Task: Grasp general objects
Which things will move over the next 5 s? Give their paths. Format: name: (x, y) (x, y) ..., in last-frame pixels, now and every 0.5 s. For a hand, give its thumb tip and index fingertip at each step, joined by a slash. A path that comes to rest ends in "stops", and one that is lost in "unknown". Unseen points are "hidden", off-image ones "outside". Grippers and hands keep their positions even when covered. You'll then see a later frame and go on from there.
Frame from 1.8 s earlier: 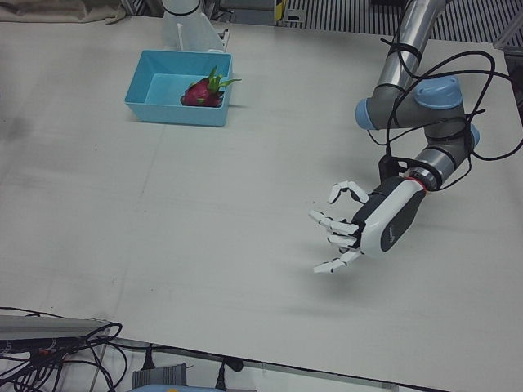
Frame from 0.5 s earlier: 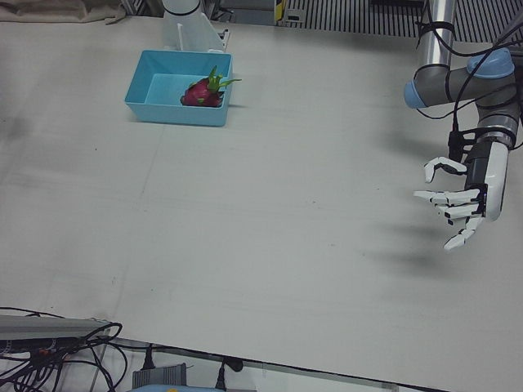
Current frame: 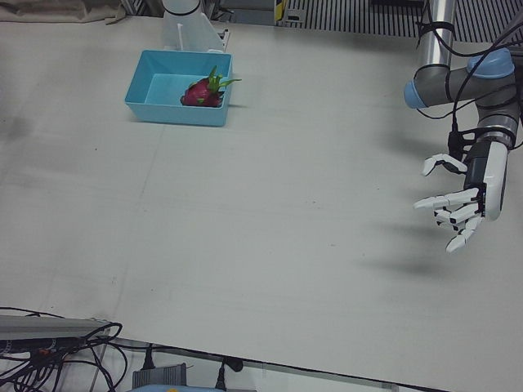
pink dragon fruit: (204, 92) (204, 92) (204, 92) (234, 115) (285, 154) (337, 193) (356, 216) (347, 223) (338, 231) stops
metal reacher grabber tool: hidden hidden (235, 249) (252, 257) (281, 270) (311, 284) hidden hidden hidden hidden hidden
five-fingered robot hand: (424, 174)/(414, 206) (424, 181)/(426, 216) (425, 189)/(439, 227) (425, 192)/(443, 231) (424, 193)/(443, 232) (424, 193)/(442, 232) (423, 194)/(441, 232) (422, 194)/(439, 232) (420, 195)/(438, 233) (415, 196)/(429, 234) (409, 197)/(417, 235)

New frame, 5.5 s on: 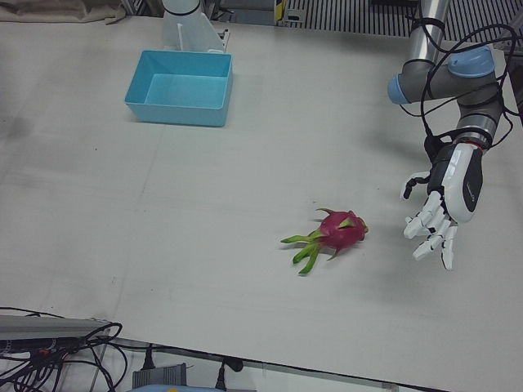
pink dragon fruit: (336, 234) (336, 234) (336, 234) (336, 234) (336, 234) (336, 234) (336, 234) (336, 234) (339, 237) (342, 240) (344, 241)
five-fingered robot hand: (403, 198)/(406, 237) (374, 199)/(372, 240) (345, 200)/(338, 242) (316, 200)/(304, 245) (316, 200)/(296, 241) (306, 200)/(286, 239) (294, 197)/(274, 238) (283, 195)/(265, 239) (296, 201)/(282, 248) (308, 207)/(299, 257) (321, 215)/(308, 262)

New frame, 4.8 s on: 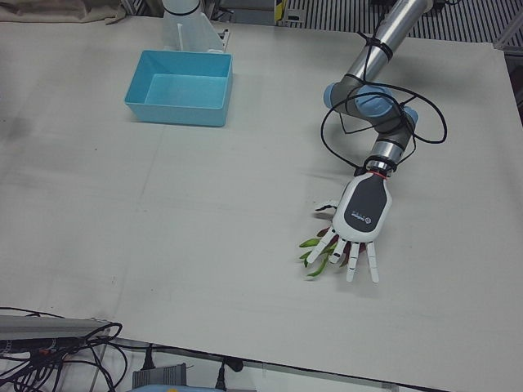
pink dragon fruit: (344, 241) (345, 240) (331, 224) (313, 203) (292, 174) (264, 130) (234, 89) (191, 66) (169, 56) (166, 57) (173, 74)
five-fingered robot hand: (315, 210)/(308, 262) (327, 221)/(309, 263) (316, 209)/(293, 242) (298, 190)/(272, 215) (280, 163)/(254, 179) (263, 120)/(240, 125) (242, 80)/(221, 75) (200, 63)/(180, 52) (177, 56)/(158, 41) (174, 57)/(153, 42) (179, 40)/(127, 43)

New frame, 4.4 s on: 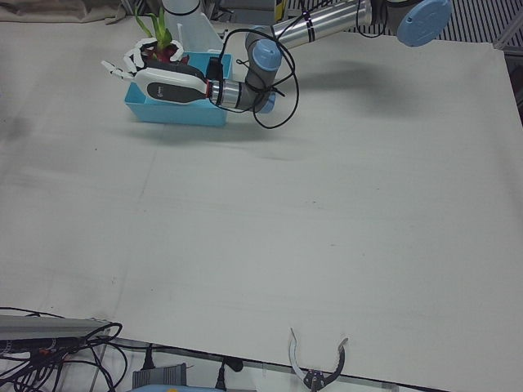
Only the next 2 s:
pink dragon fruit: (165, 56) (172, 72) (179, 89) (181, 93) (182, 94)
five-fingered robot hand: (173, 59)/(155, 42) (179, 42)/(130, 43) (184, 24)/(105, 44) (191, 73)/(130, 90) (197, 141)/(171, 148)

